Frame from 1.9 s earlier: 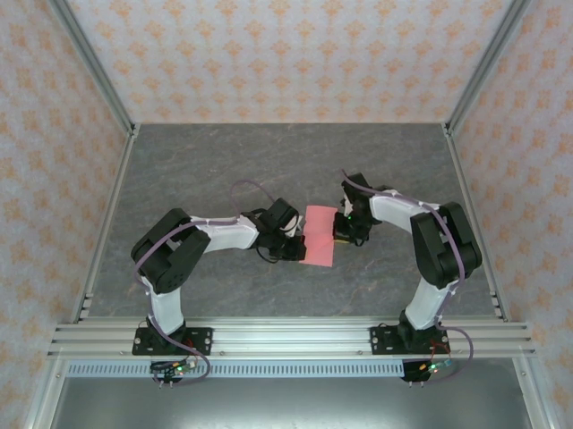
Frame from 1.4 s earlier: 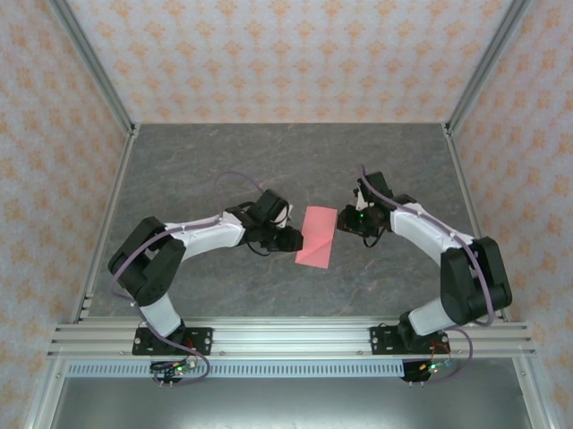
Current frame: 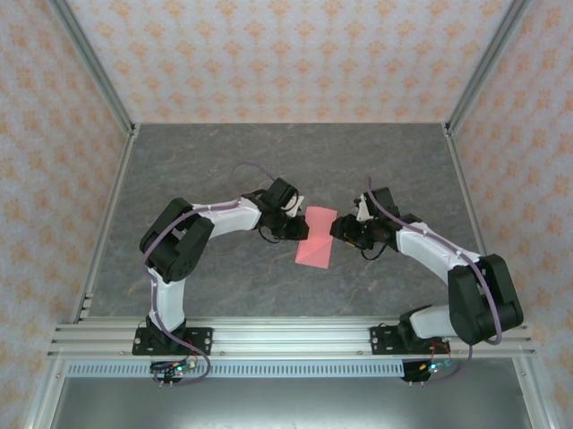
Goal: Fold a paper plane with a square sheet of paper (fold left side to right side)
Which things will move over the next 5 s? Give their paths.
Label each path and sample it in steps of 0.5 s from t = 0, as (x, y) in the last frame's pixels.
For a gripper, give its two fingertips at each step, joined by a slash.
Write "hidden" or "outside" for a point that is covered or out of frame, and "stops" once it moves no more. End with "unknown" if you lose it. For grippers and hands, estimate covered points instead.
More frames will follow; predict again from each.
pink paper sheet: (317, 237) (316, 235) (315, 236) (315, 236) (314, 235) (319, 205) (301, 161) (293, 160) (295, 164) hidden (276, 238)
robot's left gripper: (305, 237)/(307, 237) (302, 231)/(303, 231) (301, 232)/(302, 232) (300, 234)/(301, 234) (296, 234)/(304, 234) (265, 201)/(283, 200) (275, 171)/(284, 169) (277, 163)/(279, 162) (280, 169)/(280, 169) (281, 210)/(281, 211) (277, 234)/(278, 234)
robot's right gripper: (332, 233)/(343, 238) (325, 236)/(336, 242) (314, 230)/(325, 237) (314, 225)/(326, 233) (318, 232)/(319, 233) (329, 189)/(330, 189) (306, 163)/(306, 163) (304, 163)/(304, 163) (305, 168)/(307, 168) (368, 182)/(394, 188) (407, 194)/(439, 204)

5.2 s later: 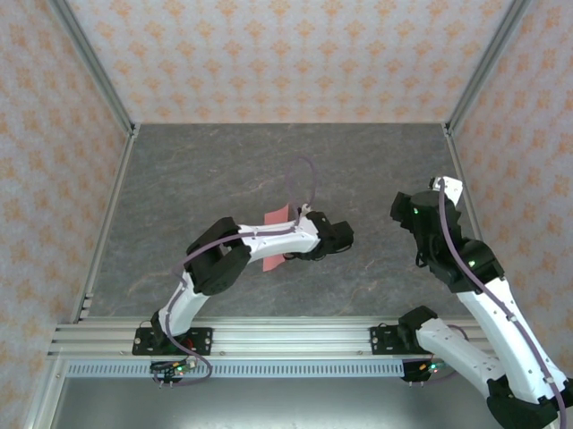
pink paper sheet: (276, 238) (287, 241) stops
robot's left gripper: (283, 239)/(283, 239) (295, 243)/(303, 246) (283, 225)/(303, 226) (263, 240)/(282, 234) (273, 243)/(289, 236) (278, 243)/(286, 239) (280, 242)/(284, 240) (280, 242)/(283, 241) (270, 247)/(284, 243) (266, 230)/(274, 227) (288, 219)/(292, 218)
robot's right gripper: (406, 197)/(438, 207) (401, 200)/(435, 210) (352, 208)/(379, 213) (295, 217)/(314, 223) (293, 212)/(311, 217) (300, 253)/(321, 246) (288, 285)/(303, 262) (282, 271)/(291, 256) (285, 262)/(285, 262) (285, 268)/(285, 268) (285, 266)/(285, 266)

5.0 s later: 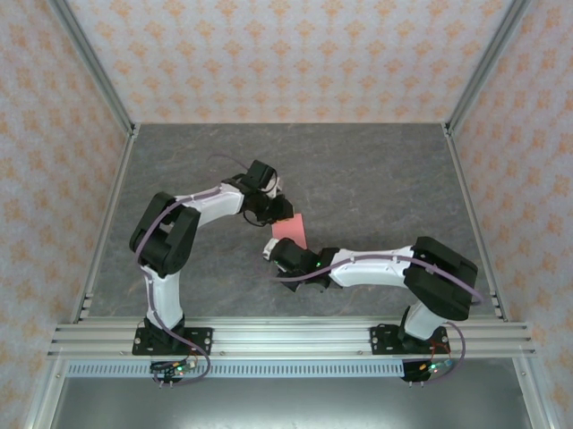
robot's left gripper: (288, 219)/(292, 217) (295, 229)/(297, 228) stops
robot's right gripper: (285, 266)/(285, 266) (286, 258)/(286, 257) (299, 247)/(299, 247) (303, 251)/(303, 251) (303, 251)/(303, 251) (302, 252)/(302, 251) (295, 252)/(300, 251) (297, 250)/(297, 250) (300, 249)/(300, 249) stops

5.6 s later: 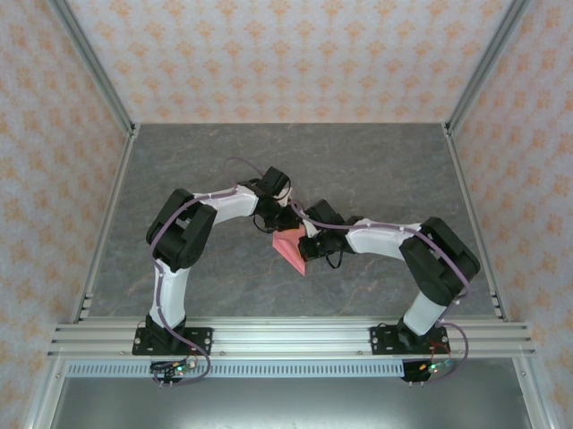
robot's left gripper: (296, 229)/(297, 229) (296, 229)/(297, 229) (296, 229)/(297, 229) (296, 229)/(298, 229) (289, 207)/(293, 206) (278, 227)/(279, 227) (292, 242)/(293, 241) (288, 249)/(289, 248) (285, 253)/(286, 253) stops
robot's right gripper: (303, 251)/(303, 251) (301, 248)/(301, 248) (303, 248)/(303, 248) (303, 249)/(303, 249) (302, 249)/(302, 249) (302, 249)/(302, 249) (301, 249)/(301, 249) (301, 249)/(301, 249) (300, 250)/(300, 249) (296, 248)/(305, 245) (289, 264)/(295, 264)

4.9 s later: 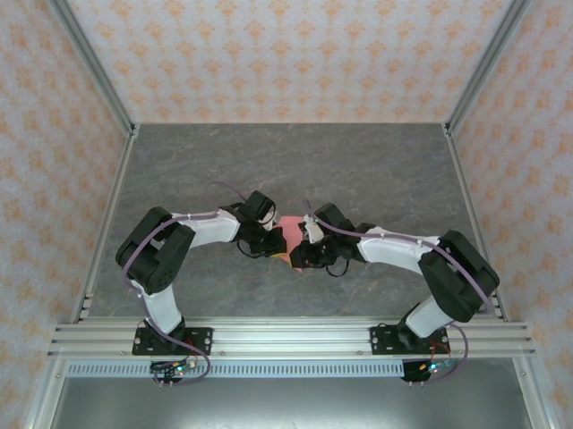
robot's right gripper: (291, 264)/(296, 264) (288, 267)/(293, 268) (289, 271)/(293, 271) (290, 274)/(294, 275) (293, 265)/(293, 265) (295, 270)/(295, 270) (295, 272)/(295, 272) (298, 273)/(298, 273) stops

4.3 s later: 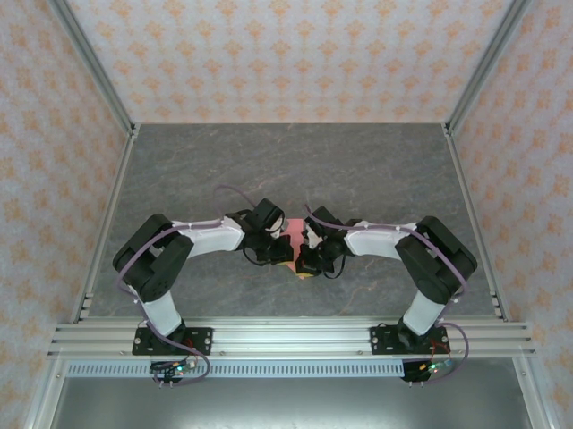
robot's left gripper: (291, 261)/(292, 261) (290, 262)/(290, 262) (275, 255)/(275, 255) (254, 239)/(255, 239) (285, 256)/(286, 256) (285, 255)/(286, 255) (285, 256)/(286, 255) (285, 256)/(286, 256) (285, 256)/(286, 256) (291, 262)/(292, 262) (293, 267)/(293, 267)
robot's right gripper: (299, 274)/(299, 274) (299, 274)/(299, 274) (299, 274)/(299, 274) (299, 274)/(299, 274) (299, 274)/(299, 274) (299, 274)/(299, 274) (311, 282)/(311, 282) (298, 270)/(298, 270) (301, 272)/(301, 273) stops

